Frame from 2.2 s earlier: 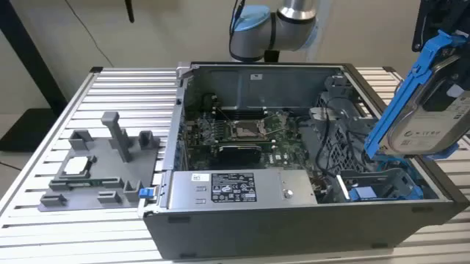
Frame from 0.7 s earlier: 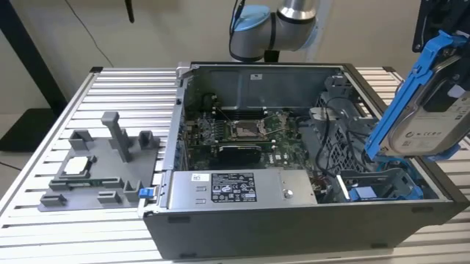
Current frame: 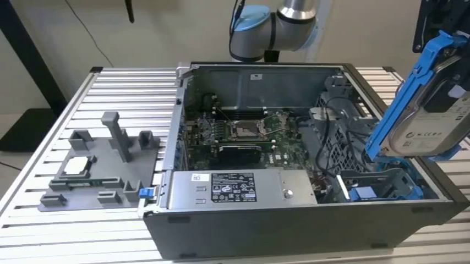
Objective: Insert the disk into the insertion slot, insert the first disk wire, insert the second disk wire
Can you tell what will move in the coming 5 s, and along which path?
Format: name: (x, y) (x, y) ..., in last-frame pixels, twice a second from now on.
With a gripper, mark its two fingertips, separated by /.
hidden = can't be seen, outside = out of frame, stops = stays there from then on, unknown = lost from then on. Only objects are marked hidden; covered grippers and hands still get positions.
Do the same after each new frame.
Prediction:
hard disk in blue caddy: (438, 102) (437, 102) (437, 103) (436, 105) (435, 105) (434, 107) (432, 109) (431, 110) (430, 112) stops
gripper: (425, 105)/(425, 105) (425, 105)/(425, 105) (424, 106)/(424, 106) (423, 108)/(423, 108) (423, 109)/(423, 109) (422, 110)/(422, 110) (420, 112)/(420, 112) (419, 114)/(419, 114) (419, 114)/(419, 114) (418, 115)/(418, 115) (415, 118)/(415, 118)

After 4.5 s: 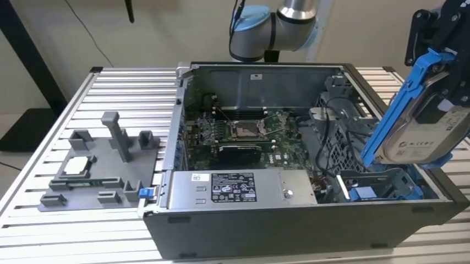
hard disk in blue caddy: (428, 113) (427, 114) (426, 115) (425, 116) (424, 117) (423, 118) (419, 121) (415, 123) (413, 125) (410, 130) (407, 134)
gripper: (418, 115)/(418, 115) (415, 118)/(415, 118) (414, 120)/(414, 120) (414, 121)/(414, 121) (413, 121)/(413, 121) (413, 122)/(413, 122) (410, 123)/(410, 123) (406, 125)/(406, 125) (404, 127)/(404, 127) (402, 130)/(402, 130) (399, 134)/(399, 134)

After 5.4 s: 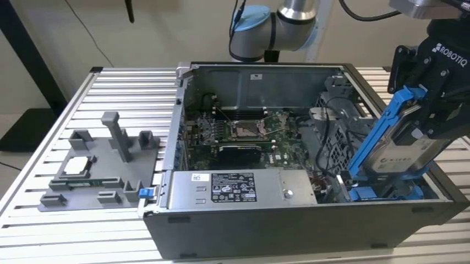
hard disk in blue caddy: (405, 137) (401, 141) (397, 145) (394, 149) (390, 152) (387, 155) (385, 157) (383, 159) (381, 161) (375, 174) (368, 187)
gripper: (396, 137)/(396, 137) (393, 141)/(393, 141) (390, 146)/(390, 146) (387, 149)/(387, 149) (384, 153)/(384, 153) (381, 156)/(381, 156) (377, 156)/(377, 156) (375, 159)/(375, 159) (373, 160)/(373, 160) (365, 134)/(393, 180) (365, 133)/(394, 178)

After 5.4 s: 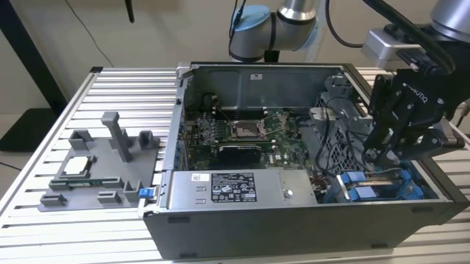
gripper: (366, 130)/(396, 175) (366, 128)/(395, 173) (366, 126)/(395, 169) (368, 124)/(396, 168) (370, 123)/(399, 166) (370, 123)/(399, 166) (370, 122)/(399, 165) (370, 121)/(400, 164) (374, 118)/(404, 160) stops

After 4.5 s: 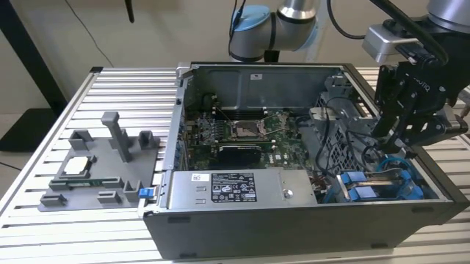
gripper: (374, 118)/(404, 160) (374, 120)/(404, 162) (373, 119)/(404, 161) (374, 118)/(407, 160) (375, 121)/(408, 163) (374, 122)/(407, 164) (374, 122)/(407, 165) (378, 132)/(398, 157) (385, 147)/(385, 147) stops

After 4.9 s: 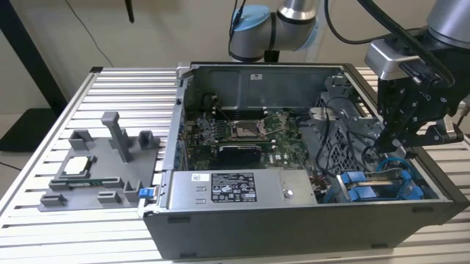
gripper: (385, 147)/(385, 147) (386, 147)/(386, 147) (391, 147)/(391, 147) (396, 148)/(396, 148) (398, 153)/(398, 153) (399, 160)/(399, 160) (398, 163)/(398, 163) (397, 165)/(397, 165) (397, 167)/(397, 167) (395, 169)/(395, 169) (393, 168)/(393, 168)

